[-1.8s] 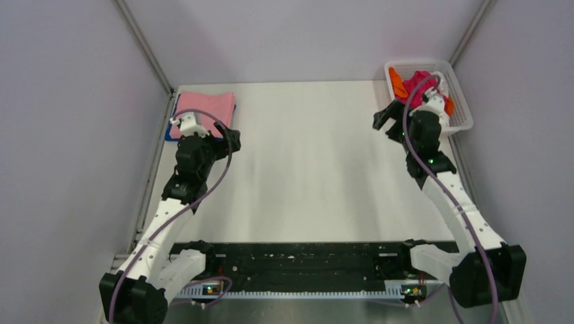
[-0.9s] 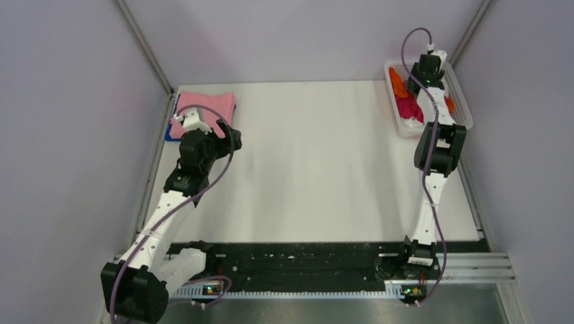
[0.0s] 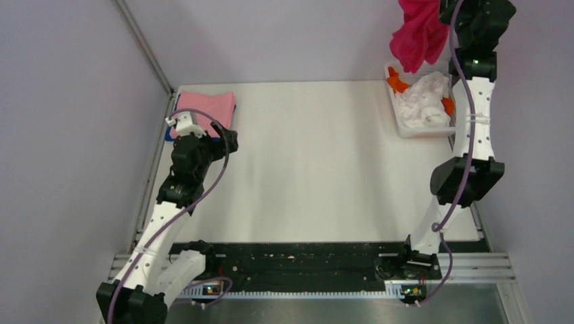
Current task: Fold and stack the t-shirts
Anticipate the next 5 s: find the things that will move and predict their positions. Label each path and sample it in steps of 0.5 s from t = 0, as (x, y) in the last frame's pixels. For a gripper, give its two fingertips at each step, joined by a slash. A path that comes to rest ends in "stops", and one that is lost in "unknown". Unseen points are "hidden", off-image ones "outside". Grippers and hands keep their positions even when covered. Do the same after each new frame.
crimson t-shirt: (420, 30) (331, 74) (304, 143) (315, 165) (317, 166) (317, 166) (312, 165) (296, 153) (284, 153) (288, 170) (297, 183)
robot's left gripper: (212, 141)/(235, 132) (210, 147)/(233, 137) (209, 154)/(231, 143) (230, 171)/(251, 161) (231, 180)/(250, 169) (241, 171)/(255, 163) (249, 159)/(249, 159) (217, 115)/(217, 115) (143, 108)/(143, 108) (155, 107)/(155, 107) (222, 140)/(222, 140)
robot's right gripper: outside (337, 29)/(337, 29) (326, 115)/(331, 116) (367, 150)/(391, 162) (361, 183)/(384, 193) (361, 178)/(383, 187) (366, 170)/(368, 171) (383, 133)/(383, 133) (428, 106)/(428, 106) (422, 119)/(422, 119) (386, 158)/(387, 159)

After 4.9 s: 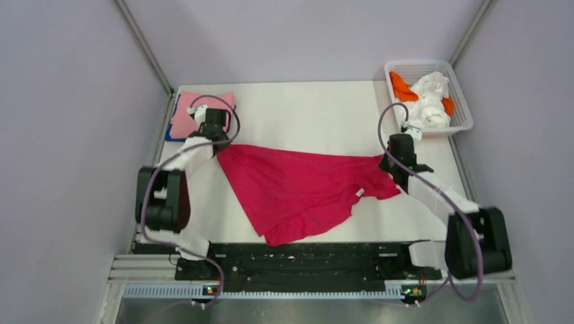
crimson t-shirt: (296, 186) (300, 170) (300, 170) (300, 170) (300, 170) (300, 170) (300, 170) (300, 169) (319, 155) (320, 146) (320, 164)
robot's left gripper: (220, 144)/(220, 144) (221, 119)/(240, 107) (235, 180)/(255, 170) (252, 209)/(262, 204) (255, 212)/(264, 208) (258, 204)/(258, 204) (256, 185)/(256, 185) (252, 182)/(252, 182) (239, 135)/(239, 135) (169, 90)/(169, 90) (164, 99)/(164, 99)
robot's right gripper: (385, 160)/(385, 160) (383, 125)/(406, 135) (393, 155)/(415, 171) (391, 160)/(413, 176) (391, 162)/(413, 177) (391, 165)/(413, 180) (389, 170)/(402, 179) (391, 172)/(391, 172) (415, 120)/(415, 120) (500, 69)/(500, 69) (541, 78)/(542, 78)

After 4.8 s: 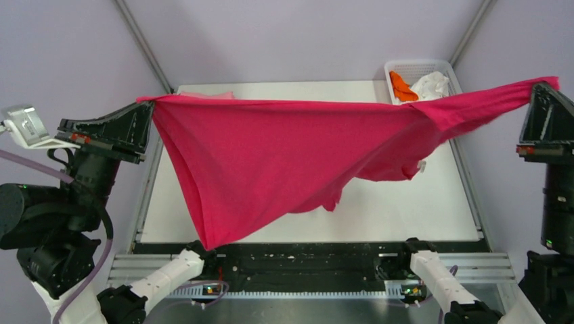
crimson t-shirt: (300, 150) (340, 181) (321, 182) (319, 173) (318, 170) (318, 170) (319, 169) (320, 167) (323, 164) stops
robot's left gripper: (151, 95)/(151, 95) (198, 95)/(198, 95) (238, 119)/(238, 119) (235, 104)/(256, 97) (227, 157)/(250, 148) (239, 182)/(248, 178) (241, 174)/(241, 174) (233, 160)/(233, 160) (235, 143)/(236, 143) (217, 177)/(231, 169) (231, 186)/(237, 182)
robot's right gripper: (543, 78)/(543, 78) (488, 70)/(488, 70) (394, 101)/(394, 101) (363, 85)/(385, 90) (355, 132)/(380, 138) (352, 179)/(375, 186) (355, 176)/(378, 183) (358, 176)/(382, 183) stops

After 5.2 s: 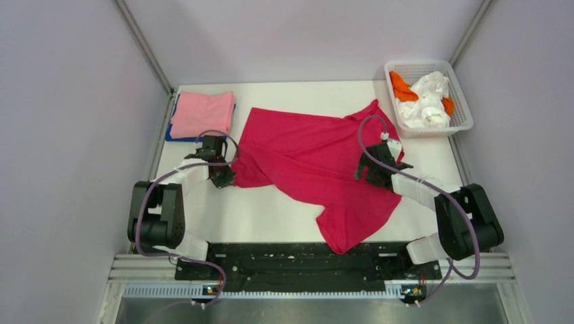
crimson t-shirt: (325, 164) (326, 160) (325, 155) (325, 155) (325, 155) (325, 155) (325, 155) (325, 155) (317, 144) (317, 131) (317, 162)
robot's left gripper: (232, 183)/(232, 183) (225, 172)/(225, 172) (228, 178)/(229, 178) (223, 182)/(233, 174) (225, 181)/(234, 174) (224, 176)/(233, 169) (225, 179)/(233, 172) (233, 176)/(233, 176) (223, 149)/(223, 149) (171, 86)/(171, 86) (135, 91)/(135, 91)
robot's right gripper: (362, 175)/(386, 183) (366, 163)/(389, 171) (359, 149)/(383, 155) (366, 173)/(391, 181) (356, 194)/(381, 200) (349, 213)/(371, 216) (358, 217)/(363, 218) (361, 218)/(361, 218) (377, 175)/(377, 175) (471, 97)/(472, 97) (526, 95)/(526, 95)

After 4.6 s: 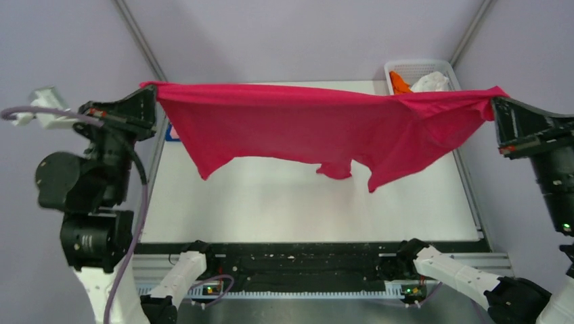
crimson t-shirt: (323, 128) (315, 174) (315, 182) (314, 177) (311, 171) (310, 168) (310, 168) (312, 179) (314, 187) stops
robot's left gripper: (151, 83)/(151, 83) (151, 89)/(151, 89) (216, 130)/(216, 130) (230, 118)/(230, 118) (229, 108)/(244, 97) (239, 119)/(257, 107) (240, 166)/(258, 154) (239, 182)/(258, 169) (234, 196)/(255, 183) (228, 148)/(245, 133) (229, 135)/(246, 121)
robot's right gripper: (498, 93)/(498, 93) (502, 87)/(503, 87) (396, 99)/(396, 99) (367, 103)/(367, 103) (352, 90)/(370, 91) (342, 125)/(365, 128) (327, 173)/(352, 175) (340, 184)/(365, 187) (347, 187)/(372, 189) (328, 134)/(350, 141) (318, 124)/(339, 131)

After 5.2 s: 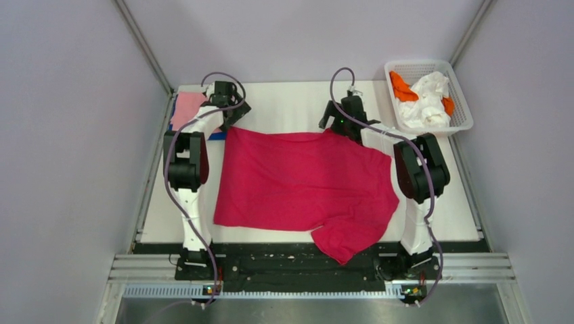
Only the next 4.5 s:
robot's left gripper: (230, 126)/(246, 112) (229, 123)/(246, 108) (231, 123)/(249, 109) (239, 138)/(258, 125) (237, 140)/(257, 128) (238, 140)/(257, 129) (238, 140)/(257, 129) (238, 140)/(257, 129) (246, 146)/(267, 136) (253, 146)/(273, 137)
robot's right gripper: (321, 124)/(341, 130) (314, 114)/(334, 120) (315, 107)/(336, 110) (322, 118)/(344, 121) (322, 121)/(344, 124) (326, 127)/(348, 130) (321, 118)/(342, 121) (312, 96)/(333, 99) (339, 129)/(363, 131) (345, 138)/(368, 141)

